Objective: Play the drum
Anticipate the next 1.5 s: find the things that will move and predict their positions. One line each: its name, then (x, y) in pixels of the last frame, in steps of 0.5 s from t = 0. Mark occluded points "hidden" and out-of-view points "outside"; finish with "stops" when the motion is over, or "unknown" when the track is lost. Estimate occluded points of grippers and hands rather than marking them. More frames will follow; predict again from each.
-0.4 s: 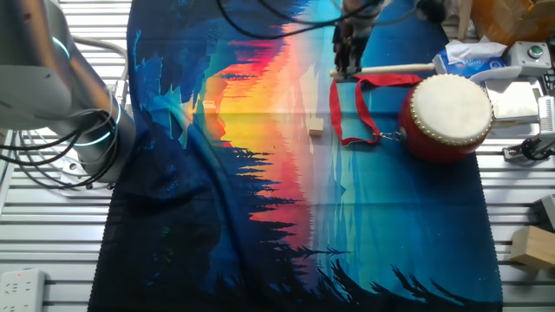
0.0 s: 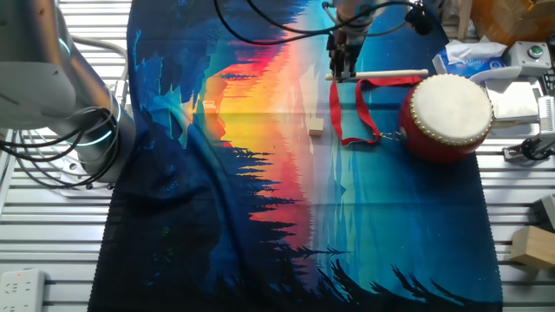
wooden drumstick: (376, 75) (374, 83) (375, 100) (375, 103)

